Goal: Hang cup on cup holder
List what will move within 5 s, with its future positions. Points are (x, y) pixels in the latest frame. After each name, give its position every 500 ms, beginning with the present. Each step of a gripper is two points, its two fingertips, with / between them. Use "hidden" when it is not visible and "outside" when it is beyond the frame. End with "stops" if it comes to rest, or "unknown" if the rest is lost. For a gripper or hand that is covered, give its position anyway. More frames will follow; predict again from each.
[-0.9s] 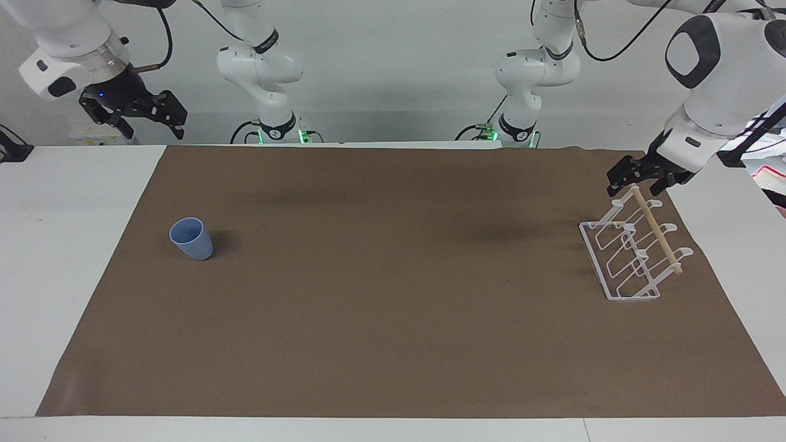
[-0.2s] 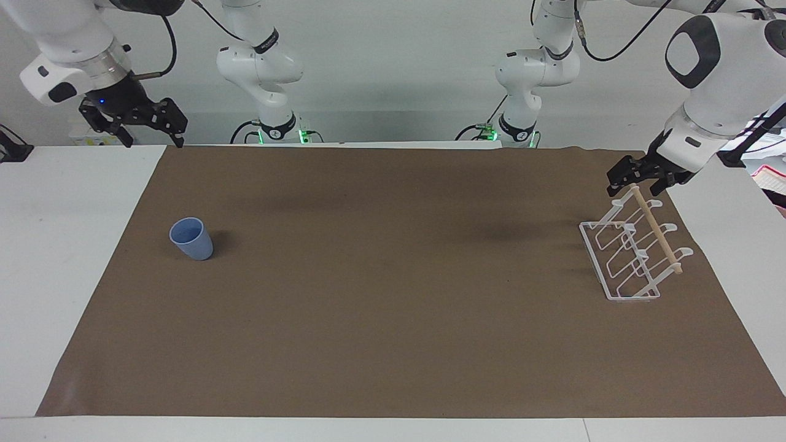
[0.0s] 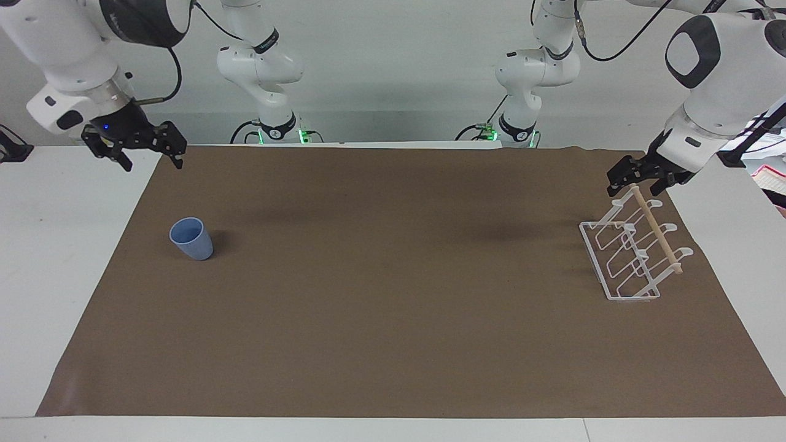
blue plastic cup: (192, 239) (192, 239) (192, 239) (195, 238) (207, 224) (305, 203) (405, 185) (458, 172) (460, 173) (477, 182) (515, 195)
robot's left gripper: (613, 192)/(653, 191) (613, 192)/(653, 191) (613, 192)/(653, 191) (611, 191)/(650, 190) (605, 197)/(638, 186) (543, 195)/(556, 171) (492, 183)/(489, 149) (469, 189)/(464, 154) (470, 193)/(466, 164) (472, 196)/(468, 171) (524, 211)/(518, 186)
robot's right gripper: (131, 169)/(178, 167) (137, 228)/(175, 221) (164, 243)/(195, 236) (180, 241)/(188, 239) (188, 231)/(189, 230) (292, 210)/(293, 209) (402, 187)/(403, 187) (448, 174)/(449, 173) (448, 175)/(449, 174) (444, 178)/(449, 177) (357, 194)/(382, 187)

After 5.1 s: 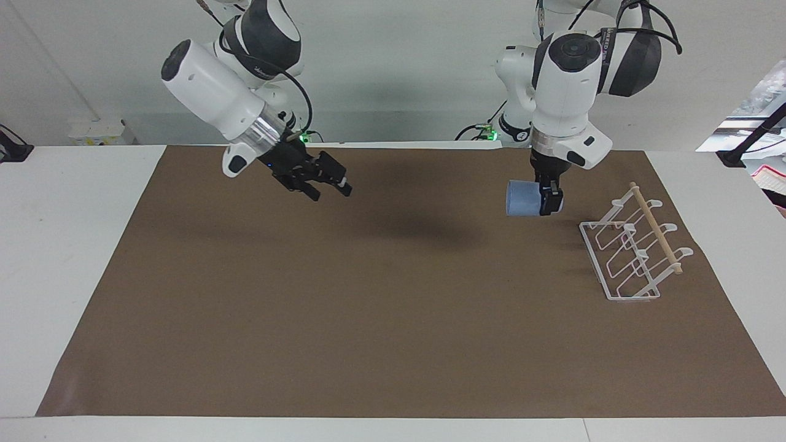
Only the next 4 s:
blue plastic cup: (533, 199) (619, 207) (652, 229) (653, 240) (641, 254) (628, 265) stops
robot's left gripper: (543, 212)/(538, 188) (634, 217)/(629, 189) (667, 243)/(660, 214) (668, 251)/(659, 224) (659, 267)/(651, 239) (673, 266)/(659, 231) (689, 239)/(679, 201) (638, 232)/(654, 200) (604, 186)/(640, 175)
robot's right gripper: (324, 197)/(352, 193) (186, 158)/(225, 165) (149, 135)/(193, 142) stops

